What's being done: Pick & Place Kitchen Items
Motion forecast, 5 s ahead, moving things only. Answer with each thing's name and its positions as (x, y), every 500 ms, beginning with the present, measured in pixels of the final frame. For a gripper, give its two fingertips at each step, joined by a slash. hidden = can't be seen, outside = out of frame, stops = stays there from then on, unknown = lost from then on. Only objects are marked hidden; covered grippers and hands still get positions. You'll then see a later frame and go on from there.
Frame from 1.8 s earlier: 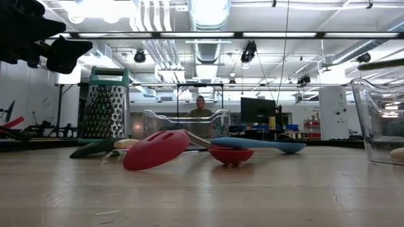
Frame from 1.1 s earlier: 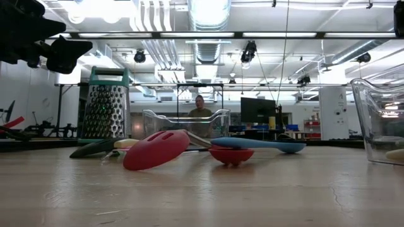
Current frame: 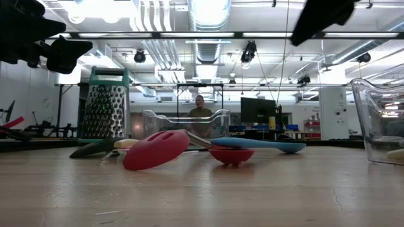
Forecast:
blue silicone spoon: (258, 145) (258, 145) (258, 145) (258, 145) (259, 143) (258, 135) (242, 113) (212, 76) (194, 56) (198, 69) (201, 90)
robot's right gripper: (293, 42)/(293, 45) (265, 63)/(263, 64) (260, 112)/(253, 108) (265, 144)/(255, 136) (265, 160)/(257, 153) (259, 148)/(256, 146) (244, 130)/(242, 129) (203, 81)/(202, 80) (177, 38)/(179, 38) (188, 65)/(190, 66) (190, 84)/(192, 85)

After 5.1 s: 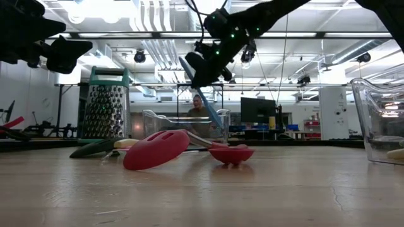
blue silicone spoon: (201, 94) (201, 113) (204, 127) (206, 131) stops
red slotted spoon with steel shaft: (175, 148) (176, 148) (176, 148) (175, 148) (175, 148) (175, 148) (175, 148) (174, 146) (172, 142) (171, 140) (170, 140)
clear plastic bin: (186, 129) (192, 129) (199, 129) stops
robot's right gripper: (190, 88)/(193, 88) (187, 111)/(190, 111) (189, 132)/(192, 131) (184, 119)/(190, 119) (188, 95)/(191, 95) (185, 97)/(179, 97) (204, 127)/(193, 124) (203, 145)/(194, 140) (195, 145)/(190, 142) (188, 143)/(185, 141) (191, 147)/(191, 147)

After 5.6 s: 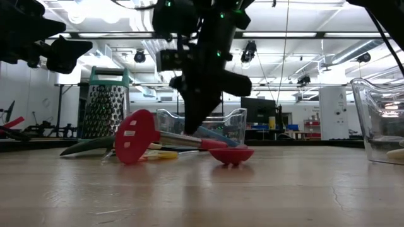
red slotted spoon with steel shaft: (169, 139) (169, 138) (169, 138) (169, 137) (169, 137) (174, 118) (182, 88) (189, 73) (194, 87) (199, 113) (201, 117)
clear plastic bin: (201, 129) (201, 129) (201, 129) (201, 129) (201, 129) (201, 129) (201, 129) (201, 129) (201, 129) (208, 129) (210, 129)
robot's right gripper: (189, 134)/(189, 134) (179, 130)/(176, 128) (180, 143)/(175, 139) (178, 142)/(177, 141) (178, 142)/(177, 141) (181, 123)/(180, 122) (189, 91)/(188, 91) (181, 72)/(182, 72) (186, 84)/(188, 84) (192, 110)/(193, 110) (194, 120)/(197, 119)

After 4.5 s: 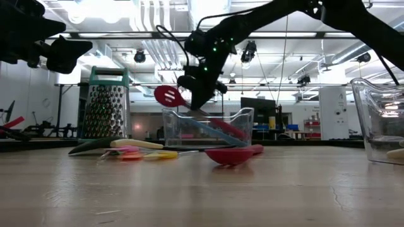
red slotted spoon with steel shaft: (199, 113) (201, 117) (201, 123) stops
solid red silicone spoon: (234, 154) (234, 154) (234, 154) (234, 154) (234, 154) (234, 154) (233, 154) (230, 153) (229, 150) (217, 118) (206, 86)
robot's right gripper: (192, 110)/(193, 110) (194, 120)/(197, 119) (184, 105)/(190, 105) (198, 96)/(196, 97) (222, 108)/(213, 108) (256, 141)/(245, 138) (257, 159)/(242, 154) (251, 158)/(246, 157) (247, 154)/(243, 153) (231, 128)/(229, 127) (207, 88)/(207, 88)

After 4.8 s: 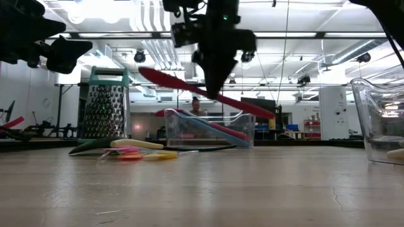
solid red silicone spoon: (207, 93) (204, 76) (199, 78) (204, 97) (207, 108) (205, 115) (203, 122) stops
robot's right gripper: (214, 100)/(212, 100) (200, 78)/(201, 78) (190, 77)/(192, 77) (198, 99)/(199, 98) (201, 109)/(203, 109) (201, 111)/(204, 110) (204, 99)/(207, 99) (174, 72)/(172, 73) (149, 109)/(147, 105) (146, 142)/(143, 136) (151, 155)/(147, 149)

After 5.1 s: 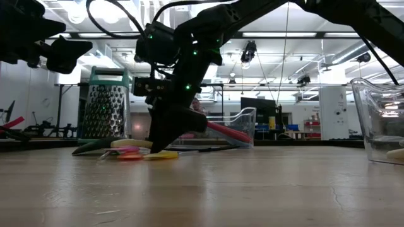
knife with cream handle: (158, 146) (163, 139) (196, 102) (229, 64) (262, 26) hidden (360, 1) (400, 59) (397, 138) (397, 154) (398, 154)
robot's right gripper: (154, 157)/(150, 151) (153, 145)/(152, 144) (152, 101)/(152, 101) (188, 75)/(188, 76) (227, 37)/(228, 38) outside outside outside outside (383, 39)/(383, 39) outside

